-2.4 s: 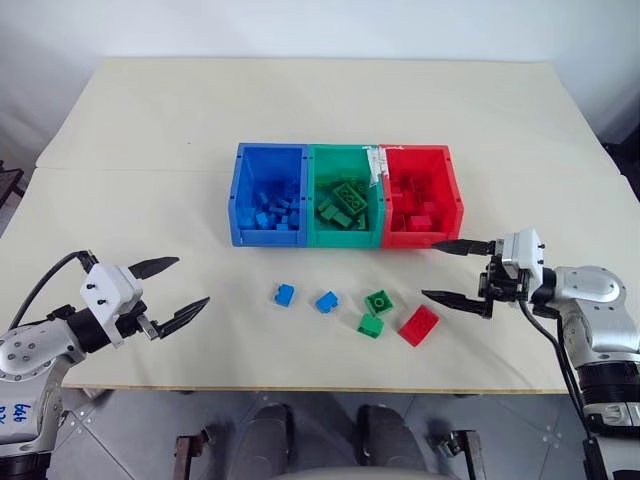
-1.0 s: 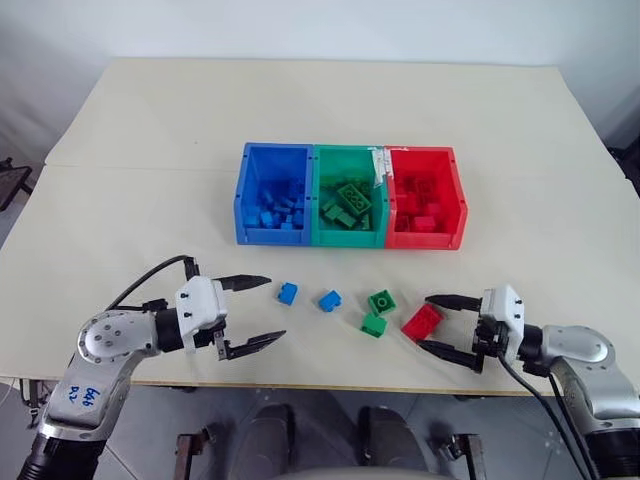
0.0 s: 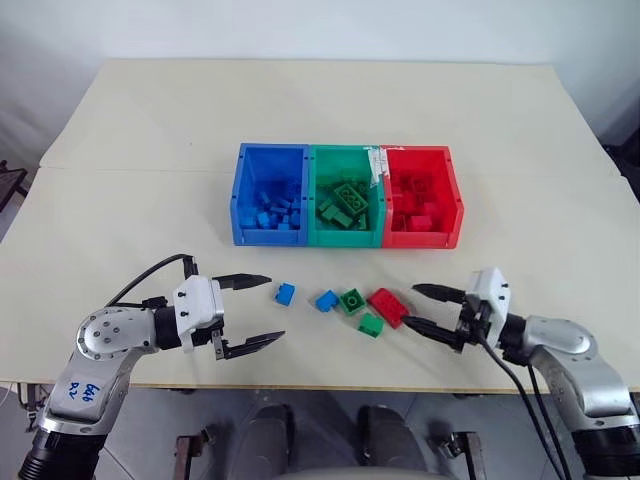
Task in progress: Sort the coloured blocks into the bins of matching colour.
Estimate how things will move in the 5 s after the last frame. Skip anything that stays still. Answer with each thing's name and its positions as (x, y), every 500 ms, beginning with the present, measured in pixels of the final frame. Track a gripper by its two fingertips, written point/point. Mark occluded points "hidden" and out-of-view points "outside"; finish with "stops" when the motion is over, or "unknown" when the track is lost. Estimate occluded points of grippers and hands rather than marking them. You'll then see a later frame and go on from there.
red rectangular block: (388, 307) (386, 302) (393, 278) (432, 200) (418, 201) (403, 198) (415, 201) hidden hidden hidden (407, 196)
bright green square block: (371, 325) (369, 324) (369, 324) (369, 324) (374, 326) (364, 323) (371, 325) (364, 281) (353, 207) (335, 187) (326, 195)
left gripper: (272, 279)/(285, 331) (283, 282)/(294, 337) (287, 281)/(296, 336) (258, 272)/(275, 320) (250, 276)/(270, 323) (287, 278)/(297, 331) (257, 292)/(270, 343) (248, 292)/(265, 343) (241, 288)/(262, 336) (240, 283)/(263, 330) (250, 273)/(270, 320)
right gripper: (411, 287)/(400, 318) (400, 293)/(388, 317) (408, 277)/(394, 294) (451, 203)/(430, 219) (461, 203)/(430, 237) (532, 270)/(510, 313) (404, 297)/(397, 343) (369, 267)/(363, 303) (359, 201)/(347, 222) (365, 178)/(347, 208) (451, 229)/(431, 272)

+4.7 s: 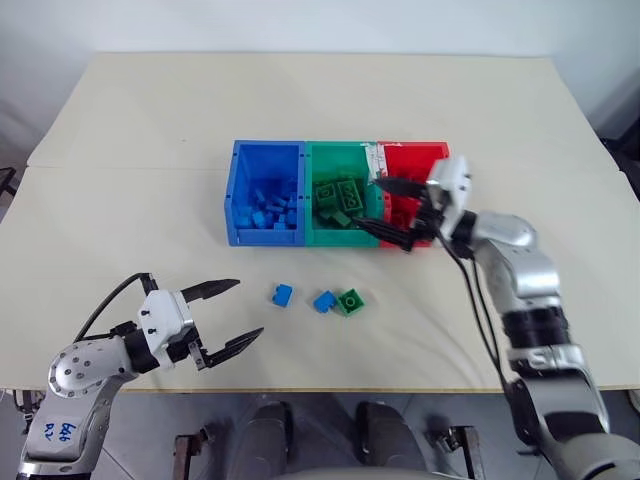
red rectangular block: hidden (407, 196) (406, 196) (407, 196) (407, 196) hidden (410, 196) (412, 197) (413, 196) (417, 197) (421, 198)
bright green square block: (326, 194) (326, 195) (325, 195) (326, 195) (326, 195) (325, 195) (328, 195) (331, 195) (331, 195) (335, 194) (339, 194)
green square block: (350, 302) (347, 299) (346, 298) (346, 293) (352, 267) (347, 184) (338, 213) (341, 213) (340, 213) (344, 213) (348, 213)
small blue block: (324, 302) (322, 299) (321, 299) (320, 297) (320, 297) (319, 298) (322, 298) (324, 296) (315, 271) (306, 228) (296, 186)
left gripper: (241, 281)/(264, 328) (256, 267)/(274, 315) (258, 272)/(275, 319) (254, 279)/(273, 328) (240, 284)/(261, 330) (209, 289)/(236, 330) (210, 287)/(236, 328) (252, 266)/(269, 316) (286, 242)/(300, 288) (288, 206)/(304, 241) (290, 170)/(308, 194)
right gripper: (372, 180)/(351, 220) (504, 262)/(484, 306) (395, 275)/(394, 325) (335, 280)/(340, 321) (338, 256)/(337, 279) (350, 167)/(339, 198) (393, 223)/(391, 275) (428, 256)/(425, 308) (435, 264)/(431, 316) (436, 263)/(428, 314) (436, 262)/(426, 312)

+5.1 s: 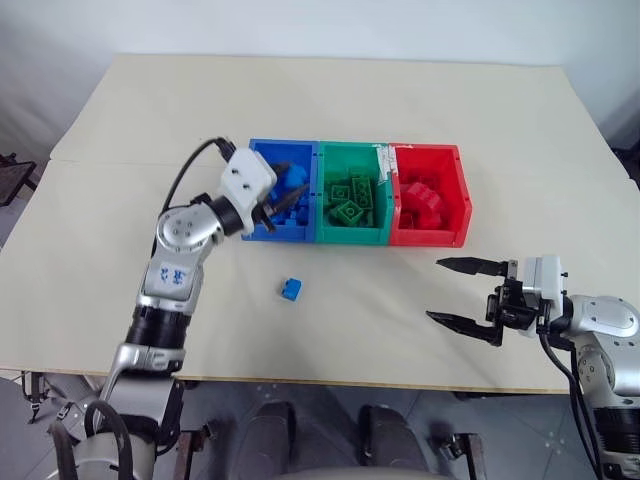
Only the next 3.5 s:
small blue block: (294, 177) (275, 183) (274, 200) stops
small blue block: (291, 289) (285, 291) (283, 291) (284, 290) (284, 288) (284, 239) (272, 178) (265, 186)
left gripper: (290, 163)/(309, 185) (237, 190)/(261, 222) (185, 244)/(213, 286) (201, 273)/(227, 313) (282, 266)/(298, 298) (283, 229)/(296, 248) (262, 173)/(283, 200) (229, 200)/(256, 242)
right gripper: (436, 262)/(425, 312) (429, 259)/(420, 309) (425, 254)/(419, 304) (426, 250)/(420, 300) (425, 252)/(418, 302) (427, 255)/(417, 303) (429, 255)/(418, 303) (432, 254)/(420, 302)

